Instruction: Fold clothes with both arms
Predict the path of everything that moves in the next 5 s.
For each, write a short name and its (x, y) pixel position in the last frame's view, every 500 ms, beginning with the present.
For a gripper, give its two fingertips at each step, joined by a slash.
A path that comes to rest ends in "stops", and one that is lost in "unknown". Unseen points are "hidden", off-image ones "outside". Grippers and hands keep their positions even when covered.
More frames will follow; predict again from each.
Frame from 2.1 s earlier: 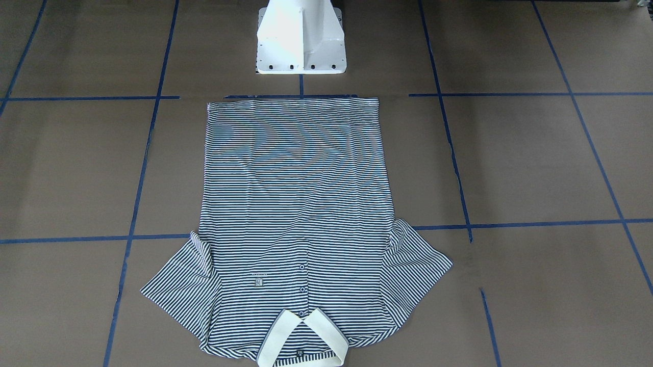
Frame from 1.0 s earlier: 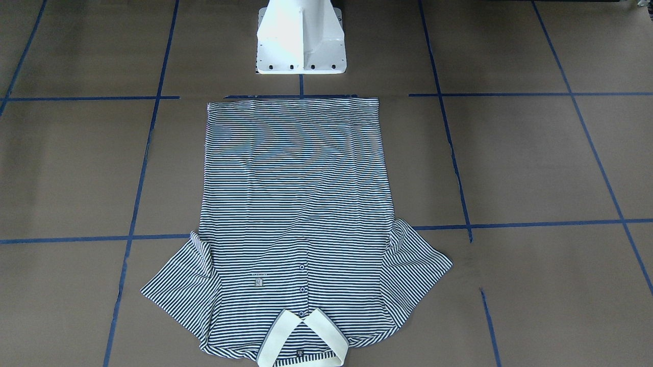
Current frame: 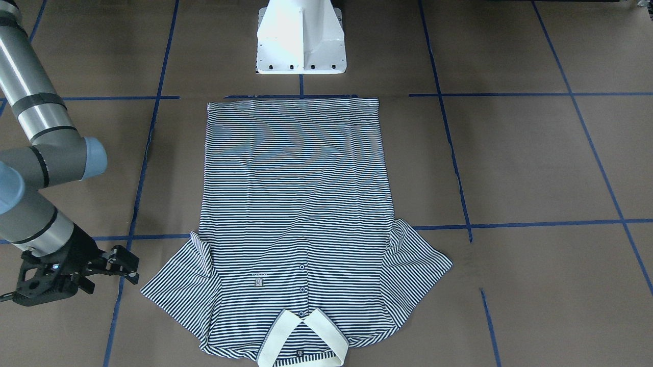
robot's left gripper: outside outside outside outside outside outside outside outside outside outside/(640, 188) (571, 228)/(529, 223)
robot's right gripper: (136, 281)/(95, 290) (164, 289)/(123, 297) (166, 287)/(127, 296) (161, 288)/(130, 295) (154, 291)/(143, 294) (159, 293)/(158, 294) (194, 287)/(193, 287) (260, 275)/(259, 275) (274, 278)/(259, 282) (265, 277)/(224, 289) (176, 279)/(130, 294)

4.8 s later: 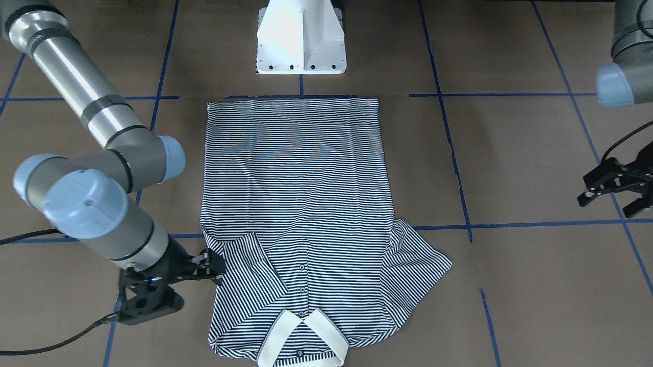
robot's left gripper: (624, 215)/(581, 204) (515, 239)/(475, 241) (472, 251)/(439, 259) (457, 258)/(427, 266) (446, 261)/(424, 267) (418, 263)/(418, 263) (365, 271)/(365, 271) (350, 276)/(335, 281) (366, 247)/(329, 256) (398, 194)/(361, 198) (400, 161)/(361, 161)
robot's right gripper: (220, 281)/(176, 295) (147, 268)/(98, 284) (130, 255)/(80, 268) (130, 255)/(80, 267) (130, 255)/(80, 267) (128, 255)/(79, 268) (124, 254)/(75, 266) (118, 256)/(71, 269) (134, 250)/(90, 260) (181, 185)/(144, 184) (224, 125)/(191, 125)

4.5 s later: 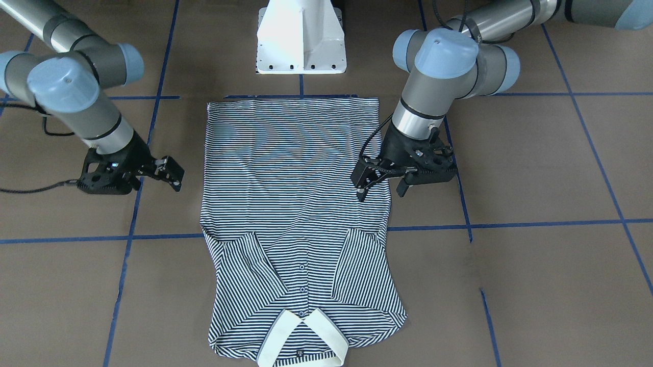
robot's left gripper: (397, 197)/(360, 201) (400, 162)/(361, 163) (395, 152)/(356, 151) (393, 148)/(353, 146) (392, 148)/(352, 145) (392, 148)/(352, 146) (377, 121)/(344, 126) (370, 88)/(345, 99) (382, 90)/(358, 102) (384, 94)/(361, 105) (382, 96)/(362, 106)
robot's right gripper: (178, 191)/(141, 190) (222, 127)/(189, 127) (229, 115)/(197, 114) (226, 112)/(195, 111) (222, 110)/(205, 109) (216, 109)/(215, 109) (219, 103)/(218, 103) stops

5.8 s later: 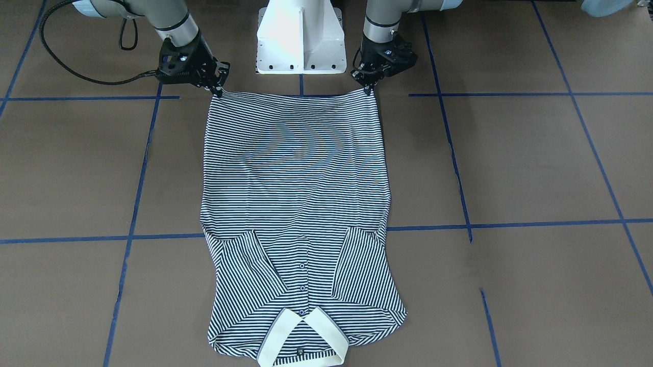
striped polo shirt: (299, 225) (296, 198) (292, 171) (293, 193) (295, 213) (297, 222) stops
robot's left gripper: (368, 94)/(367, 94) (367, 64)/(367, 65) (366, 39)/(365, 39) (378, 71)/(378, 71) (398, 121)/(397, 121) (408, 172)/(407, 172) (413, 215)/(413, 215) (410, 228)/(410, 228) (403, 231)/(400, 232) (411, 222)/(381, 234) (406, 206)/(372, 217)
robot's right gripper: (220, 95)/(219, 95) (212, 60)/(211, 60) (208, 46)/(207, 46) (215, 105)/(214, 106) (205, 176)/(204, 177) (208, 232)/(206, 232) (204, 251)/(202, 251) (201, 255)/(199, 255) (204, 255)/(200, 255) (216, 246)/(186, 249) (217, 199)/(181, 203)

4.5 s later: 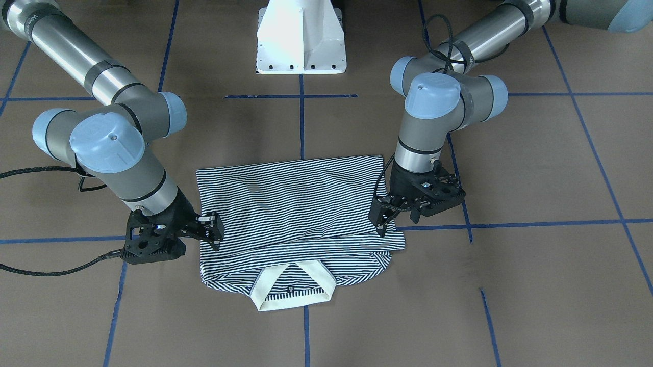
striped polo shirt: (296, 225) (296, 225) (296, 225) (296, 225) (284, 213) (258, 185) (244, 165) (233, 149) stops
robot's left gripper: (411, 224)/(382, 235) (407, 207)/(372, 218) (403, 202)/(368, 213) (403, 202)/(369, 213) (403, 202)/(368, 212) (402, 201)/(367, 211) (394, 192)/(359, 202) (353, 133)/(324, 144) (341, 113)/(317, 128) (339, 121)/(318, 135) (337, 126)/(323, 135)
robot's right gripper: (215, 248)/(188, 251) (217, 202)/(180, 206) (222, 181)/(188, 184) (215, 177)/(195, 178) (203, 171)/(202, 171) (186, 117)/(185, 117) (190, 65)/(183, 65) (202, 77)/(173, 79) (198, 93)/(165, 95) stops

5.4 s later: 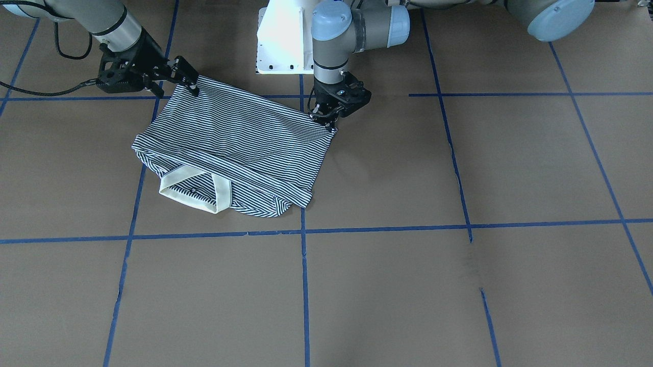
striped polo shirt: (233, 149) (249, 161) (273, 179) (289, 193) (292, 198) stops
robot's left gripper: (330, 131)/(330, 131) (342, 149)/(342, 149) (369, 207)/(368, 208) (357, 271)/(356, 271) (371, 284)/(347, 290) (386, 257)/(348, 263) (404, 187)/(364, 191) (403, 162)/(363, 164) (401, 160)/(362, 161) (397, 156)/(358, 157) (394, 154)/(355, 154)
robot's right gripper: (197, 95)/(165, 96) (197, 96)/(164, 98) (196, 98)/(164, 99) (199, 99)/(167, 101) (210, 103)/(177, 105) (229, 132)/(196, 133) (258, 137)/(222, 137) (270, 131)/(236, 132) (259, 130)/(226, 131) (241, 133)/(207, 134) (203, 133)/(167, 135)

